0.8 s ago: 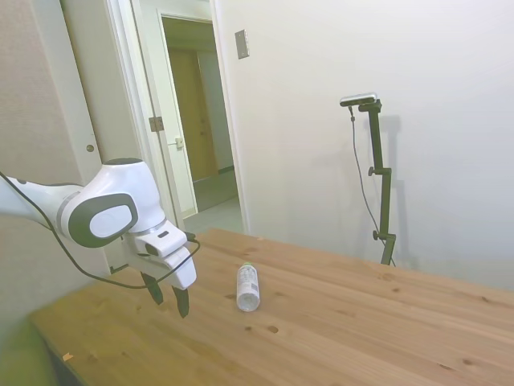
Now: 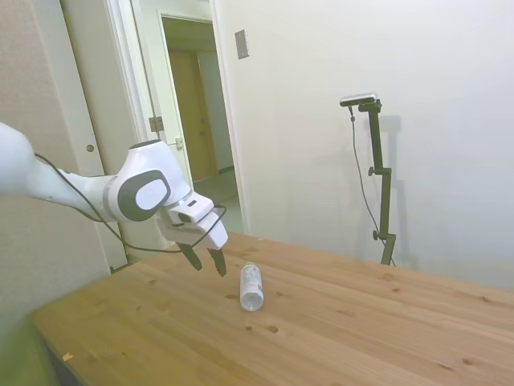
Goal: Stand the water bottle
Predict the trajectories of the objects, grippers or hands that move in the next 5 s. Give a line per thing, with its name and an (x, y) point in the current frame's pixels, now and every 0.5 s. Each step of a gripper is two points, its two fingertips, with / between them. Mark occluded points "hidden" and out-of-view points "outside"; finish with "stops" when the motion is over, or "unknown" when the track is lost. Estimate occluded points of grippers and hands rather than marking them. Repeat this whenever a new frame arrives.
water bottle with green cap: (251, 287) (251, 287) (251, 287) (250, 287) (243, 288) (236, 289) (231, 286) (236, 264) (245, 247) (256, 247) (264, 249)
gripper: (224, 272)/(202, 266) (252, 253)/(232, 250) (259, 257)/(239, 255) (264, 270)/(244, 267) (266, 275)/(245, 272) (260, 274)/(248, 272) (256, 273)/(250, 272) (257, 247)/(252, 245) (258, 207)/(253, 205) (259, 215)/(255, 212) (269, 223)/(265, 219)

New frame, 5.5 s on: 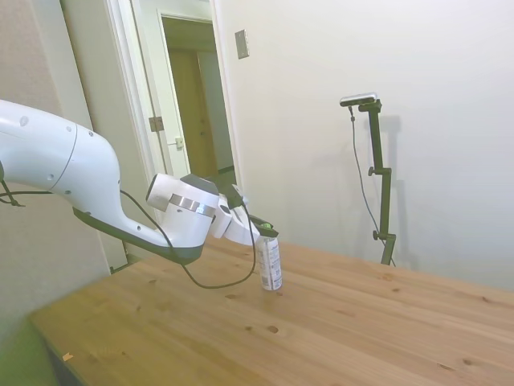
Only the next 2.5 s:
gripper: (274, 233)/(271, 229) (274, 233)/(271, 229) (274, 230)/(267, 221) (237, 231)/(222, 220) (202, 240)/(184, 230) (186, 256)/(165, 247)

